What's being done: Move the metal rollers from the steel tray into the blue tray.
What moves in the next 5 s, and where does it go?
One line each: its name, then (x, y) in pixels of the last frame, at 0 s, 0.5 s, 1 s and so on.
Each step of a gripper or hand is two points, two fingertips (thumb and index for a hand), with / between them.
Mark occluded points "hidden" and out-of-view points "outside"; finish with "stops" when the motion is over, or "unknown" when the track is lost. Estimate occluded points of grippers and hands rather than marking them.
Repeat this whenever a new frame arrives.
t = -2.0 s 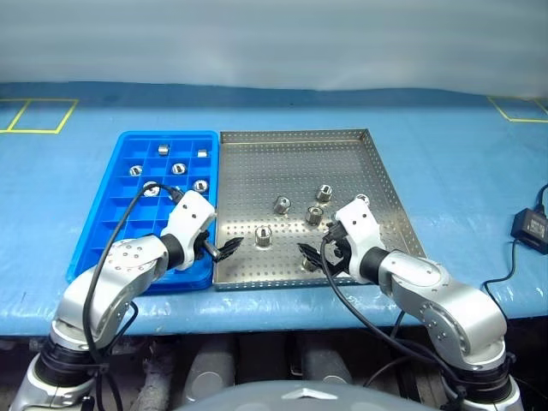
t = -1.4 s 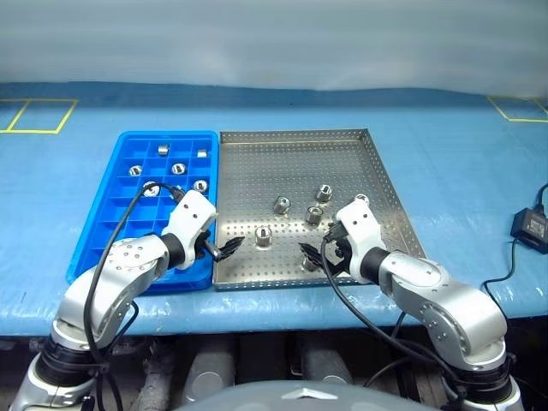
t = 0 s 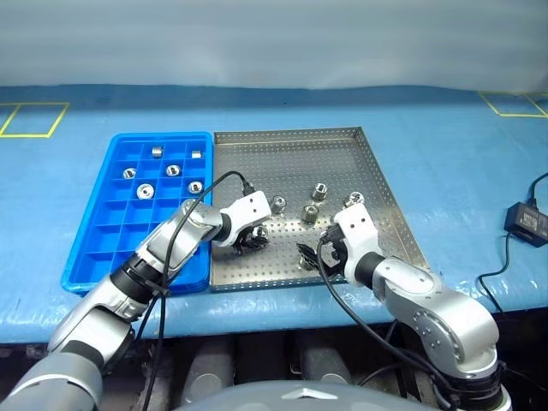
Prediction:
metal roller: (259, 234) hidden hidden hidden (116, 212) (110, 216) (112, 214) (118, 211) hidden (120, 210) (106, 218)
metal roller: (277, 205) hidden hidden hidden (279, 204) (268, 198) (248, 176) hidden hidden (143, 232) (131, 240)
metal roller: (319, 192) (324, 193) (330, 195) (327, 194) (321, 192) (314, 191) (316, 191) (324, 193) (330, 194) (323, 193) (312, 190)
metal roller: (355, 200) (359, 202) (365, 205) (362, 204) (356, 201) (349, 199) (351, 199) (359, 202) (365, 205) (358, 202) (346, 198)
left gripper: (255, 225)/(268, 241) (198, 211)/(214, 222) (130, 199)/(148, 204) (164, 176)/(193, 184) (238, 162)/(274, 174) (262, 193)/(282, 204) (218, 173)/(236, 179) (142, 185)/(170, 187) (125, 216)/(164, 215) (227, 183)/(265, 193) (283, 202)/(309, 218)
right gripper: (296, 243)/(327, 228) (272, 242)/(301, 221) (242, 240)/(269, 213) (250, 240)/(279, 215) (270, 238)/(301, 218) (276, 236)/(308, 219) (264, 235)/(296, 215) (234, 237)/(263, 210) (228, 243)/(253, 213) (274, 239)/(305, 217) (290, 239)/(325, 221)

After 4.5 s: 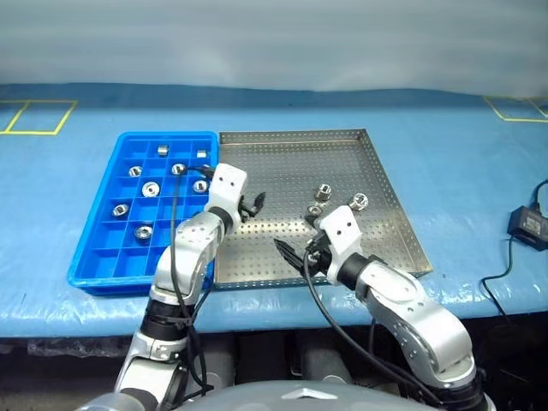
metal roller: (120, 210) (106, 218) (105, 220) (104, 220) (96, 226) (82, 235) (90, 229) (119, 212) (140, 200) (140, 203) (130, 208)
metal roller: (143, 232) (131, 240) (130, 240) (129, 241) (122, 245) (110, 253) (116, 249) hidden (161, 223) (160, 223) (152, 227)
metal roller: (313, 214) (303, 212) (322, 219) (326, 220) (321, 220) (313, 219) (274, 165) hidden hidden hidden (106, 261)
metal roller: (323, 193) (312, 190) (310, 190) (310, 190) hidden (291, 187) (298, 187) (322, 192) (341, 197) (340, 197) (333, 195)
metal roller: (358, 202) (346, 198) hidden (344, 197) hidden hidden (332, 193) (357, 201) (376, 209) (375, 209) (368, 205)
metal roller: (313, 258) (302, 258) (302, 258) (301, 258) (297, 256) (289, 253) (293, 254) hidden hidden hidden (316, 259)
left gripper: (227, 183)/(265, 193) (283, 202)/(309, 218) (283, 202)/(311, 218) (301, 193)/(327, 210) (312, 197)/(335, 211) (312, 207)/(330, 215) (276, 152)/(295, 159) (158, 173)/(177, 176) (113, 233)/(134, 235) (104, 223)/(142, 220) (184, 214)/(218, 224)
right gripper: (274, 239)/(305, 217) (290, 239)/(325, 221) (290, 238)/(325, 222) (290, 238)/(325, 223) (297, 240)/(333, 226) (306, 245)/(344, 230) (292, 237)/(328, 219) (253, 235)/(282, 209) (231, 246)/(255, 214) (245, 239)/(272, 212) (291, 206)/(321, 193)
human hand: outside (314, 208)/(295, 194) (333, 210)/(315, 200) outside outside (543, 331)/(537, 328) outside outside outside outside (500, 239)/(495, 229)

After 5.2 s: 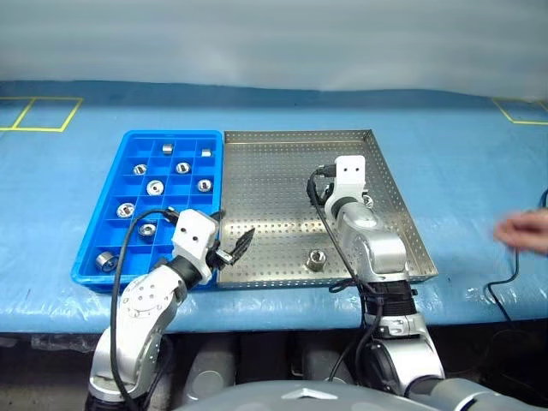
metal roller: (126, 210) (126, 210) (126, 210) (126, 210) (128, 209) (130, 207) (144, 201) (169, 191) (193, 182) (196, 181) (157, 196)
metal roller: (147, 229) (147, 229) (147, 229) (147, 229) (149, 228) (152, 227) (164, 221) (186, 212) (207, 204) (210, 204) (175, 218)
metal roller: (106, 261) (106, 261) (106, 261) (106, 261) (109, 259) (111, 258) hidden hidden (168, 222) (170, 221) (135, 242)
metal roller: (329, 193) (314, 194) (294, 195) (279, 196) (283, 197) (286, 198) (255, 185) (229, 179) (232, 184) (239, 190) (201, 204)
metal roller: (365, 203) (365, 203) (365, 203) (365, 203) (366, 204) (368, 205) (381, 212) (406, 226) (431, 241) (435, 244) hidden
left gripper: (225, 211)/(254, 228) (235, 220)/(263, 239) (238, 223)/(266, 243) (240, 225)/(268, 245) (238, 227)/(266, 247) (236, 229)/(264, 248) (188, 223)/(222, 232) (148, 221)/(188, 222) (148, 220)/(188, 222) (166, 211)/(204, 217) (203, 205)/(236, 216)
right gripper: (312, 190)/(344, 184) (309, 191)/(342, 185) (306, 188)/(339, 182) (289, 172)/(325, 170) (284, 186)/(310, 182) (279, 200)/(296, 195) (248, 188)/(265, 180) (223, 183)/(238, 173) (225, 190)/(240, 178) (238, 181)/(260, 168) (301, 169)/(334, 163)
human hand: (500, 239)/(495, 229) (458, 203)/(447, 192) (475, 223)/(463, 211) outside outside outside outside outside outside outside outside

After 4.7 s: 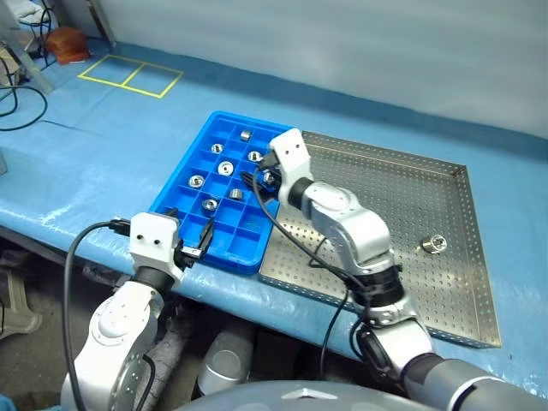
metal roller: (196, 181) (131, 206) (117, 215) (118, 214) (128, 209) (149, 198) (157, 195) (146, 199) (125, 210) stops
metal roller: (210, 204) (152, 227) (140, 234) (140, 234) hidden (171, 218) (175, 216) (166, 220) (146, 230) stops
metal roller: (170, 221) (111, 257) (99, 267) (100, 266) (109, 259) (127, 246) (135, 240) (125, 247) (105, 262) stops
metal roller: (236, 194) (178, 211) (166, 214) (167, 214) (176, 211) (194, 204) (201, 202) (191, 205) (173, 212) stops
metal roller: (435, 244) hidden hidden (344, 198) (278, 182) (230, 196) (225, 218) (216, 229) hidden hidden (202, 232)
metal roller: hidden (319, 267) (309, 264) (310, 264) (316, 266) hidden hidden (326, 270) (316, 264) (315, 262) (301, 236)
left gripper: (176, 209)/(213, 218) (220, 202)/(252, 216) (227, 205)/(256, 220) (225, 205)/(255, 221) (188, 213)/(222, 224) (163, 231)/(200, 238) (163, 231)/(201, 239) (190, 221)/(224, 233) (219, 220)/(249, 236) (226, 221)/(254, 239) (210, 225)/(242, 238)
right gripper: (241, 173)/(271, 158) (341, 166)/(377, 166) (337, 195)/(370, 194) (336, 199)/(357, 196) (269, 184)/(287, 177) (220, 202)/(237, 190) (211, 220)/(233, 205) (259, 210)/(288, 196) (289, 245)/(320, 234) (304, 265)/(324, 252) (292, 241)/(309, 227)

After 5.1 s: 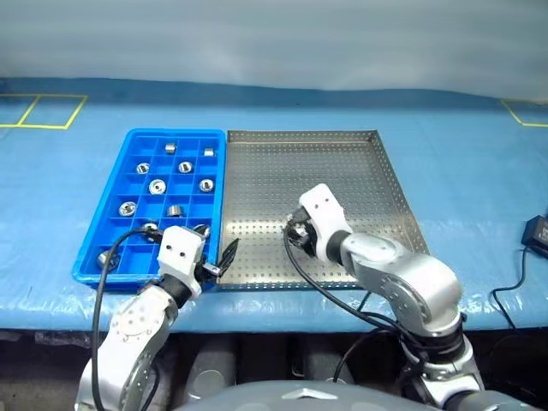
metal roller: (128, 209) (158, 194) (202, 180) (213, 176) (191, 182) (176, 187) (161, 193) (149, 198) (145, 199) (152, 197) (187, 184)
metal roller: (149, 229) (176, 216) (216, 203) (226, 199) (205, 205) (192, 210) (178, 215) (168, 219) (164, 221) (170, 218) (201, 206)
metal roller: (108, 260) (135, 241) (176, 219) (187, 214) (166, 223) (153, 231) (139, 238) (128, 245) (125, 248) (130, 244) (162, 225)
metal roller: (175, 211) (202, 201) (241, 193) (253, 192) (231, 193) hidden hidden hidden (306, 200) (256, 179) (230, 179)
metal roller: (202, 232) (224, 225) hidden hidden (250, 221) (238, 223) (227, 225) (217, 227) (215, 228) (220, 226) (247, 222)
metal roller: (297, 229) (219, 202) (210, 230) (230, 229) (212, 234) hidden hidden hidden hidden (184, 246) (208, 235)
left gripper: (206, 225)/(239, 238) (142, 240)/(181, 244) (150, 256)/(189, 262) (165, 241)/(202, 252) (179, 233)/(216, 243) (184, 231)/(219, 244) (190, 230)/(223, 244) (199, 226)/(233, 242) (208, 227)/(240, 243) (193, 234)/(226, 246) (170, 241)/(207, 248)
right gripper: (289, 235)/(305, 221) (208, 209)/(228, 194) (200, 239)/(219, 221) (220, 241)/(241, 209) (240, 223)/(263, 197) (253, 207)/(280, 189) (267, 191)/(298, 180) (284, 185)/(313, 180) (295, 201)/(314, 193) (249, 183)/(265, 174) (225, 187)/(241, 175)

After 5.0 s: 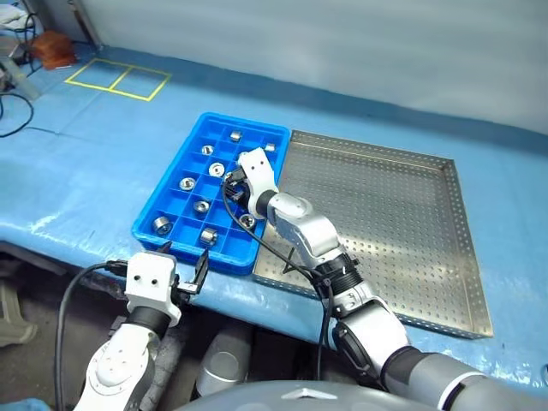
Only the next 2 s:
metal roller: (187, 184) (212, 177) (211, 177) (182, 186) (116, 215)
metal roller: (201, 206) (224, 200) (223, 201) (198, 207) (138, 235)
metal roller: (162, 225) (185, 215) (184, 216) hidden (98, 268)
metal roller: (230, 179) (242, 186) (254, 192) (228, 198) (167, 214)
metal roller: (247, 222) (268, 219) (266, 220) (243, 223) hidden
metal roller: (208, 235) (229, 230) (227, 231) (204, 236) (155, 241)
left gripper: (170, 241)/(207, 248) (175, 237)/(211, 246) (181, 231)/(217, 241) (189, 197)/(223, 212) (208, 189)/(238, 205)
right gripper: (225, 187)/(241, 175) (233, 190)/(249, 179) (236, 189)/(263, 172) (272, 189)/(303, 177) (300, 214)/(332, 206)

